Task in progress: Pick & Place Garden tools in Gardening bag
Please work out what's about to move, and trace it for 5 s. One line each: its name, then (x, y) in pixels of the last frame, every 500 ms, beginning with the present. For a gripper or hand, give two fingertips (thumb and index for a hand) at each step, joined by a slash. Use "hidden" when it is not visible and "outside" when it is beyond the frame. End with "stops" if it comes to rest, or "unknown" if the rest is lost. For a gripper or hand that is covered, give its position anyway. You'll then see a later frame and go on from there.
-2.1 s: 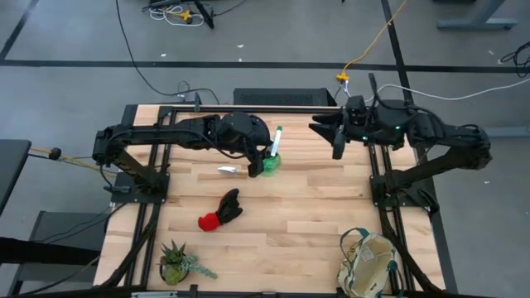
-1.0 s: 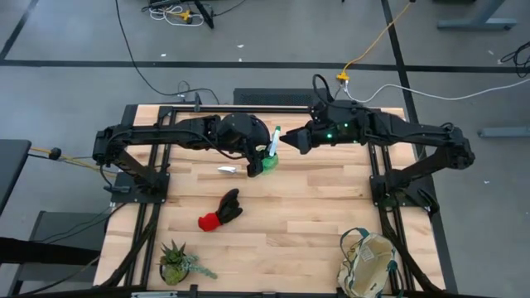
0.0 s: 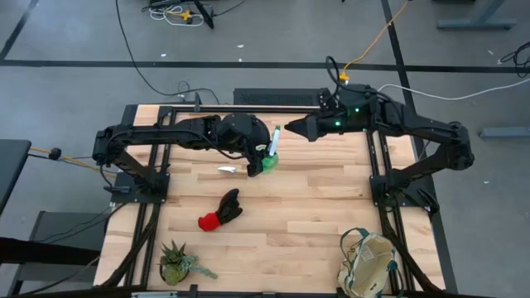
green spray bottle: (271, 152) (270, 151) (268, 147) (265, 140) (263, 135) (263, 135) (263, 134) (263, 133) (264, 134) (286, 129) (308, 124)
robot's left gripper: (273, 144)/(275, 153) (273, 143)/(274, 152) (270, 140)/(272, 148) (266, 133)/(269, 142) (265, 129)/(268, 138) stops
robot's right gripper: (285, 126)/(290, 124) (289, 121)/(294, 120) (278, 132)/(285, 131) (276, 121)/(285, 120) (268, 121)/(277, 120) (264, 121)/(273, 120) (265, 121)/(271, 120) stops

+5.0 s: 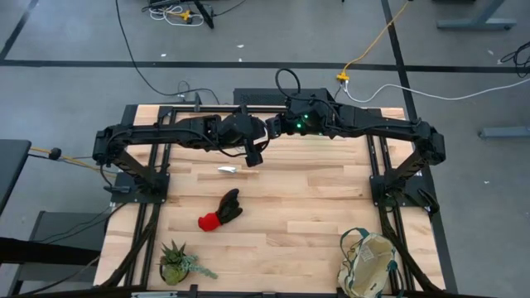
green spray bottle: (308, 124) (329, 128) stops
robot's left gripper: (263, 127)/(268, 141) (262, 126)/(265, 138) (247, 118)/(250, 129) (237, 113)/(241, 124) (231, 109)/(235, 120) (231, 109)/(235, 120) (231, 109)/(235, 120) (230, 108)/(235, 119) stops
robot's right gripper: (267, 121)/(268, 121) (269, 121)/(271, 121) (284, 116)/(286, 115) (294, 123)/(297, 121) (305, 130)/(313, 122) (316, 119)/(325, 109) (318, 119)/(325, 108) (321, 124)/(326, 112) (322, 128)/(326, 117) (325, 129)/(329, 118) (328, 130)/(332, 118)

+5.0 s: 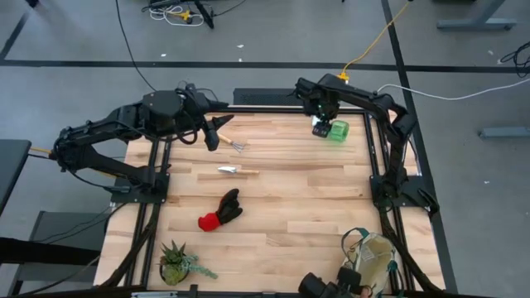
green spray bottle: (332, 129) (332, 129) (332, 129) (332, 129) (334, 129) (334, 129) (335, 129) (336, 129) (336, 128) (332, 124) (326, 120)
human hand: (364, 296)/(366, 289) (355, 296)/(358, 289) (346, 296)/(349, 289) (350, 296)/(354, 286) (351, 296)/(356, 284) (352, 296)/(357, 283) (353, 295)/(358, 282) (354, 295)/(359, 283) (354, 296)/(358, 284) outside outside
robot's right gripper: (328, 130)/(332, 118) (317, 130)/(320, 119) (321, 131)/(325, 121) (326, 133)/(330, 121) (330, 136)/(333, 124) (329, 134)/(332, 123) (331, 136)/(334, 125) (333, 134)/(335, 125) (333, 133)/(335, 126) (328, 129)/(330, 121) (317, 120)/(321, 112)

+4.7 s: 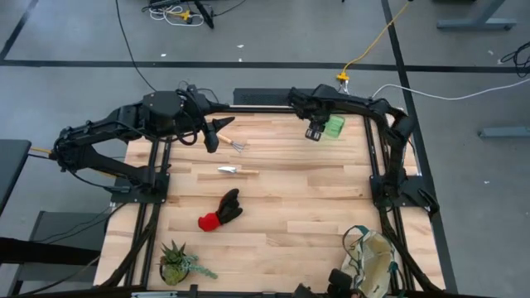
green spray bottle: (330, 121) (323, 119) (320, 122) (324, 132) (331, 146) (336, 158) (335, 160) (330, 158) (324, 159) (318, 158) (312, 157)
robot's left gripper: (229, 107)/(234, 118) (229, 107)/(234, 118) (229, 107)/(234, 118) (229, 107)/(234, 118) (230, 108)/(235, 119) (237, 118)/(239, 129) (252, 130)/(252, 142) (286, 143)/(286, 155) (299, 147)/(299, 158) (299, 141)/(300, 156) (303, 141)/(304, 157)
robot's right gripper: (321, 126)/(324, 119) (315, 118)/(320, 110) (310, 123)/(316, 115) (316, 133)/(322, 124) (329, 147)/(333, 138) (333, 160)/(334, 150) (332, 162)/(332, 151) (325, 161)/(326, 150) (320, 163)/(322, 151) (313, 163)/(316, 152) (305, 162)/(308, 151)

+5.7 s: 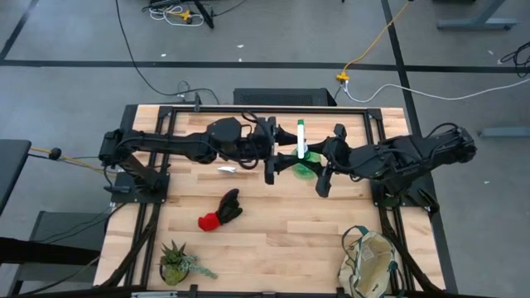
green spray bottle: (305, 156) (301, 156) (300, 157) (300, 157) (296, 160) (291, 162) (289, 154) stops
robot's left gripper: (305, 140)/(306, 157) (305, 142)/(306, 157) (305, 146)/(306, 156) (306, 146)/(306, 156) (305, 147)/(305, 157) (300, 153)/(301, 163) (297, 146)/(298, 156) (301, 154)/(302, 163) stops
robot's right gripper: (298, 159)/(302, 148) (294, 159)/(299, 148) (294, 160)/(298, 149) (294, 161)/(299, 149) (306, 158)/(312, 141) (318, 148)/(323, 134) (311, 147)/(318, 135) (306, 151)/(315, 142) (297, 151)/(307, 144) (292, 147)/(302, 142) (293, 147)/(299, 144)

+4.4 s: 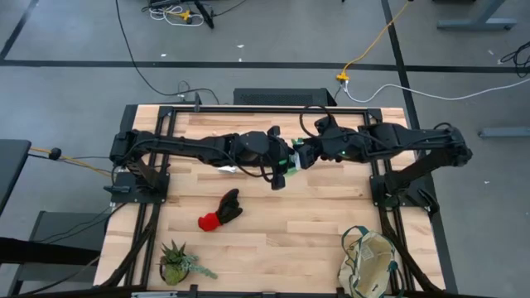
green spray bottle: (289, 156) (289, 156) (289, 155) (289, 155) (288, 155) (290, 156) (298, 157) (312, 166) (323, 179) (334, 200) (352, 216)
robot's left gripper: (300, 154)/(301, 163) (299, 153)/(300, 162) (299, 153)/(300, 163) (299, 153)/(300, 163) (299, 151)/(301, 164) (295, 153)/(298, 168) (291, 150)/(294, 165) (277, 137)/(281, 153) (262, 121)/(268, 137) (255, 109)/(263, 124) (254, 107)/(262, 122)
robot's right gripper: (294, 146)/(303, 141) (292, 147)/(299, 144) (293, 147)/(298, 144) (295, 146)/(297, 145) (295, 146)/(297, 145) (296, 145)/(299, 144) (307, 142)/(309, 140) (322, 148)/(324, 146) (328, 168)/(328, 165) (338, 190)/(338, 186) (365, 213)/(363, 209)

